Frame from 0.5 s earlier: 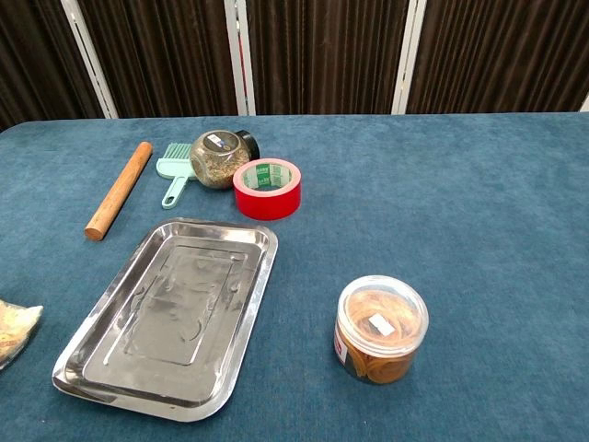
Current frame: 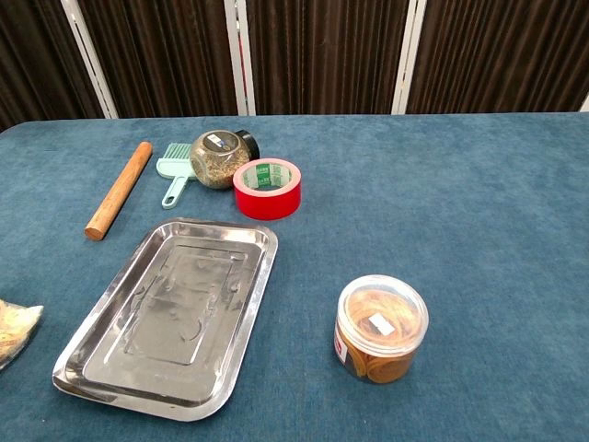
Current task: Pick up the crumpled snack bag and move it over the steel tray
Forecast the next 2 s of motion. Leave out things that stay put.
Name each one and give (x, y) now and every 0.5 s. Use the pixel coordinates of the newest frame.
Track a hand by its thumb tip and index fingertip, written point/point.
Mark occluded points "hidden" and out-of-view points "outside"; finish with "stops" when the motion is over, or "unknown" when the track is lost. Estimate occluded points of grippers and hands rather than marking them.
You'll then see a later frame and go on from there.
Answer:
crumpled snack bag: (2, 333) (3, 333) (1, 285) (69, 243) (155, 311)
black robot hand: outside (0, 345)/(15, 280) outside (66, 234)/(98, 168) outside

